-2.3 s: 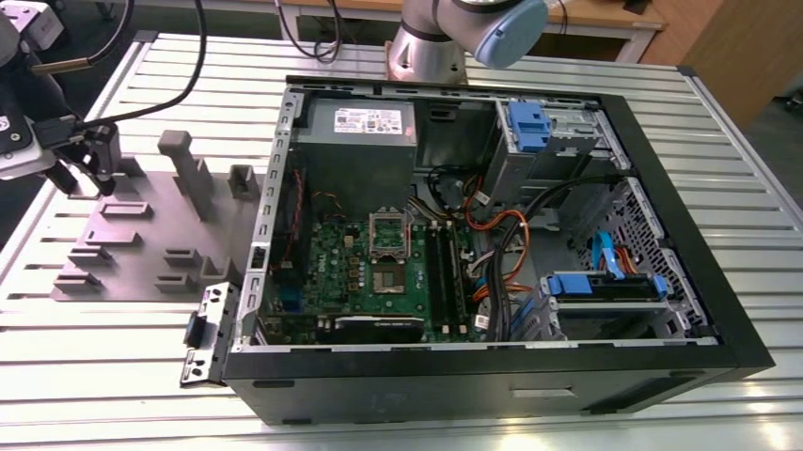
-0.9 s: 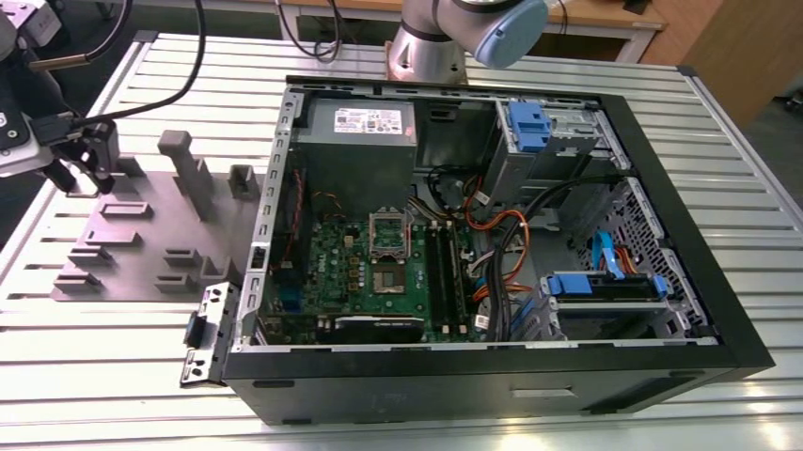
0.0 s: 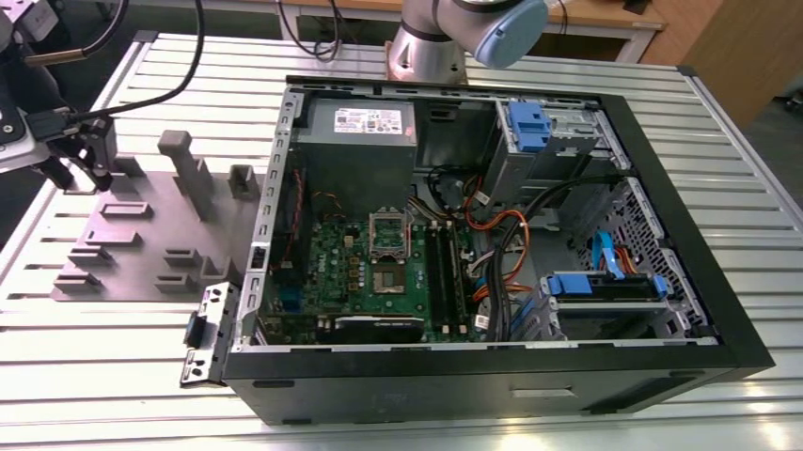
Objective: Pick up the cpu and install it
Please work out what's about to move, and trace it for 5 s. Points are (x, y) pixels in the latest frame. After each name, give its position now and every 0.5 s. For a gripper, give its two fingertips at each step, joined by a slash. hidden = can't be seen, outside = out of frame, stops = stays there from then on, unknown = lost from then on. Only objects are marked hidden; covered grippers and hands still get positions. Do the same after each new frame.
gripper: (112, 193)/(78, 192) (111, 192)/(77, 190) (109, 190)/(75, 189) (108, 189)/(74, 187) (107, 187)/(73, 186) (106, 186)/(72, 184) (105, 184)/(71, 183) stops

